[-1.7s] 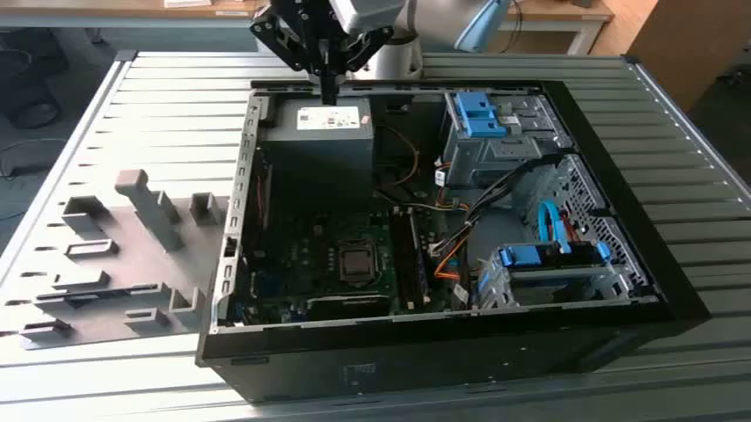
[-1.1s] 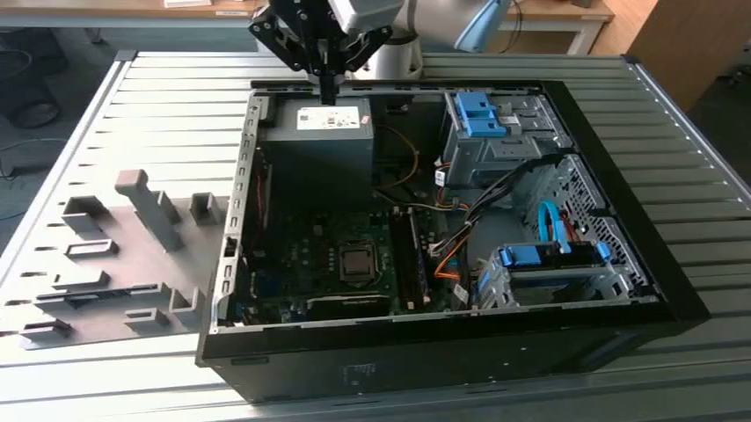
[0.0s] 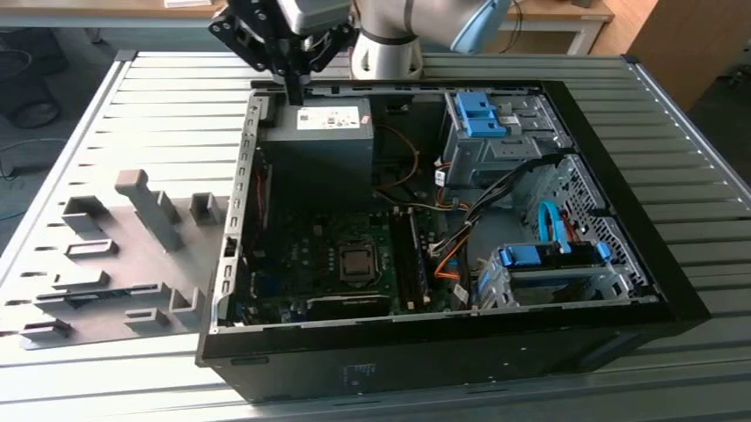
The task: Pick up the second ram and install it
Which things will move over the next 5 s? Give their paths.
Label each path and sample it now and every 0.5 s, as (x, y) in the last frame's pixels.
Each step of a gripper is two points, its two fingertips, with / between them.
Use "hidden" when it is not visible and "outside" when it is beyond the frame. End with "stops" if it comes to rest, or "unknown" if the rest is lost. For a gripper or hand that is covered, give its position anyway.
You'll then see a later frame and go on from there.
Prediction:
gripper: (300, 105)/(299, 105) (288, 106)/(287, 106) (279, 107)/(279, 107) (272, 107)/(272, 107) (267, 107)/(266, 107) (260, 108)/(260, 108) (252, 108)/(252, 108) (244, 109)/(244, 109) (236, 109)/(236, 109) (229, 110)/(229, 110) (222, 110)/(222, 110)

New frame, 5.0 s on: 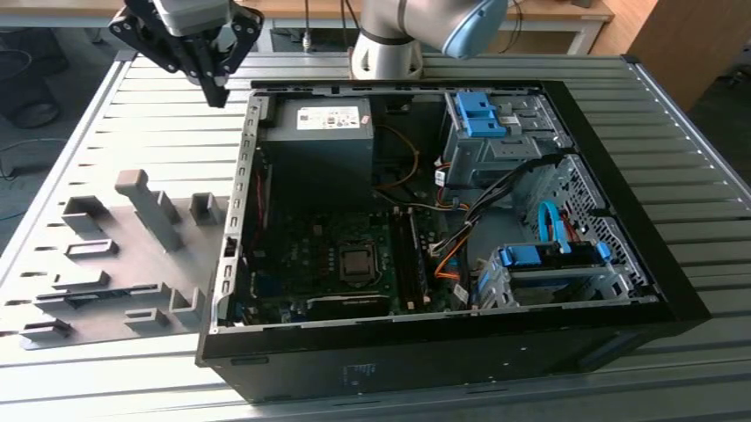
gripper: (222, 110)/(222, 110) (216, 110)/(215, 110) (209, 111)/(209, 111) (203, 111)/(203, 111) (197, 112)/(196, 112) (188, 112)/(188, 112) (176, 113)/(176, 113) (167, 114)/(166, 114) (158, 114)/(157, 114) (151, 115)/(150, 115) (144, 115)/(143, 115)

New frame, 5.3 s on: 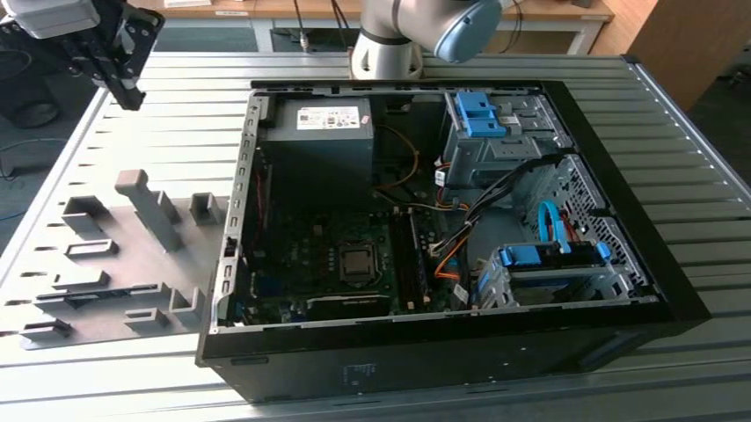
gripper: (139, 116)/(138, 116) (130, 117)/(129, 117) (120, 124)/(119, 124) (109, 137)/(109, 137) (101, 151)/(100, 151) (95, 164)/(95, 164) (93, 179)/(92, 179) (92, 192)/(91, 192) (93, 203)/(92, 203) (95, 212)/(94, 212) (96, 222)/(95, 222)

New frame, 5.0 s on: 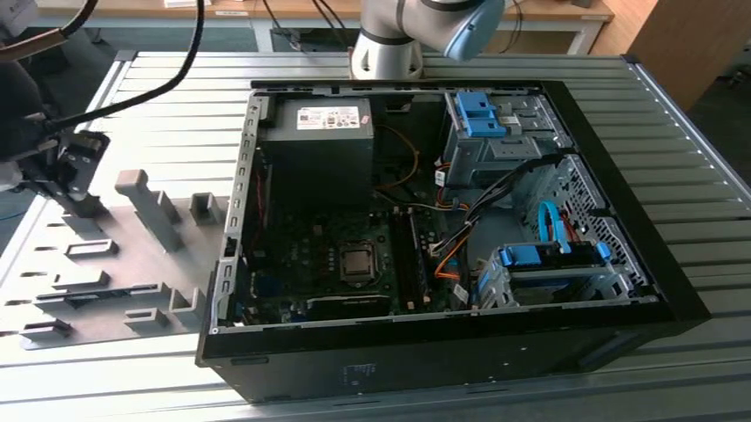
gripper: (96, 222)/(95, 222) (95, 232)/(94, 232) (97, 241)/(96, 241) (101, 247)/(100, 247) (104, 252)/(103, 252) (107, 257)/(107, 257) (110, 261)/(110, 261) (114, 265)/(113, 265) (117, 269)/(116, 269) (120, 272)/(120, 272) (124, 275)/(123, 275)

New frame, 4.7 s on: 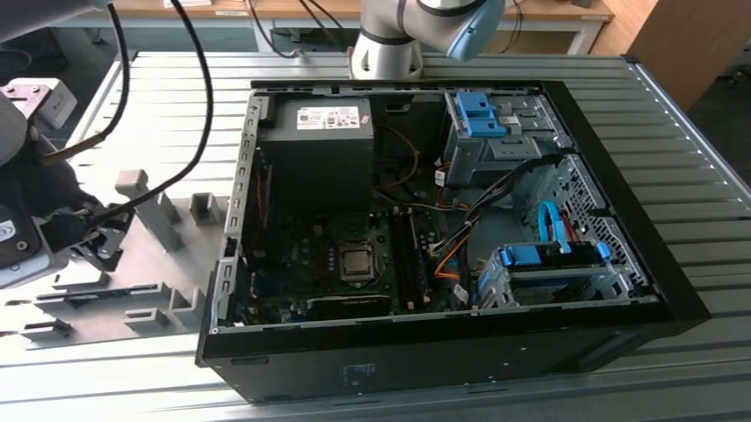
gripper: (122, 273)/(121, 273) (125, 276)/(124, 276) (127, 279)/(127, 279) (130, 281)/(129, 281) (132, 283)/(131, 283) (134, 285)/(133, 285) (136, 287)/(135, 287) (138, 289)/(137, 289) (140, 291)/(139, 291) stops

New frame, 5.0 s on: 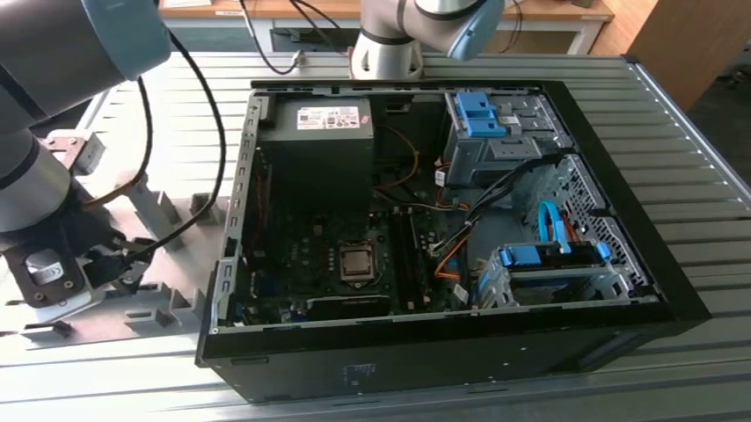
gripper: (143, 295)/(142, 295) (133, 296)/(133, 296) (115, 298)/(114, 298) (110, 298)/(109, 298) stops

